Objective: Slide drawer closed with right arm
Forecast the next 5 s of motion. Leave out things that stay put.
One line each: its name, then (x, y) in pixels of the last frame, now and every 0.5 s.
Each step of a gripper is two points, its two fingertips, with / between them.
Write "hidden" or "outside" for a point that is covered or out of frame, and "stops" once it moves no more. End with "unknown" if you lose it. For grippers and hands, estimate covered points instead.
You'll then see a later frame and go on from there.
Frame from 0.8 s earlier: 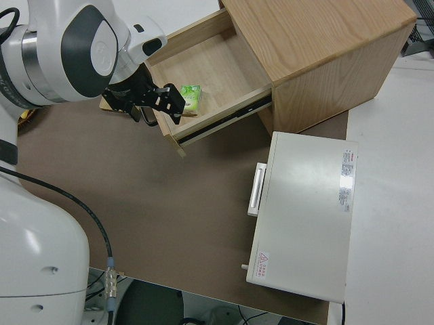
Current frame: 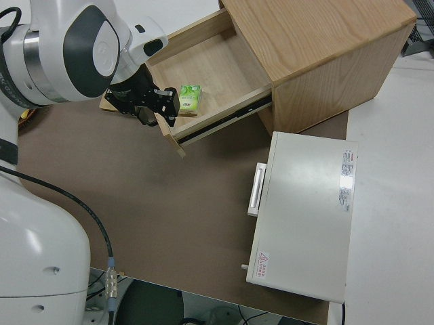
wooden drawer with black handle: (201, 79) (201, 79) (201, 79) (201, 79) (201, 79) (201, 79) (201, 79) (201, 79) (201, 79) (209, 74) (221, 69)
small green tissue pack: (189, 100) (189, 100) (189, 100) (189, 100) (189, 100) (189, 100) (189, 100) (189, 100) (189, 100) (197, 95) (208, 90)
black robot gripper: (172, 125)/(146, 124) (159, 130)/(144, 129) (146, 135)/(141, 135) (131, 144)/(128, 143) (116, 152)/(112, 153) (100, 161)/(97, 162) (108, 153)/(105, 155) (119, 145)/(115, 147) (134, 135)/(132, 137) (148, 124)/(145, 126) (161, 113)/(158, 115)

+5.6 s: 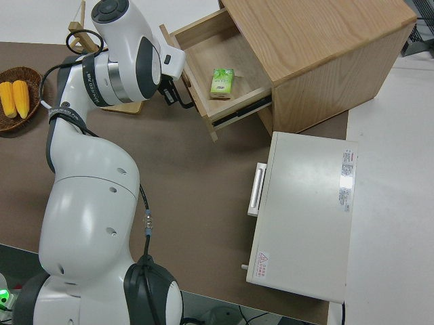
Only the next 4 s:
wooden drawer with black handle: (235, 62) (256, 51) (271, 44) (283, 38) (292, 34) stops
small green tissue pack: (222, 83) (243, 73) (257, 66) (267, 62) hidden hidden hidden hidden hidden
black robot gripper: (176, 100)/(173, 102) (199, 90)/(196, 92) (214, 83)/(211, 85) (226, 77)/(223, 79) (235, 73)/(232, 75) (236, 71)/(233, 73) (226, 81)/(223, 82) (208, 100)/(204, 99) (204, 109)/(177, 108)

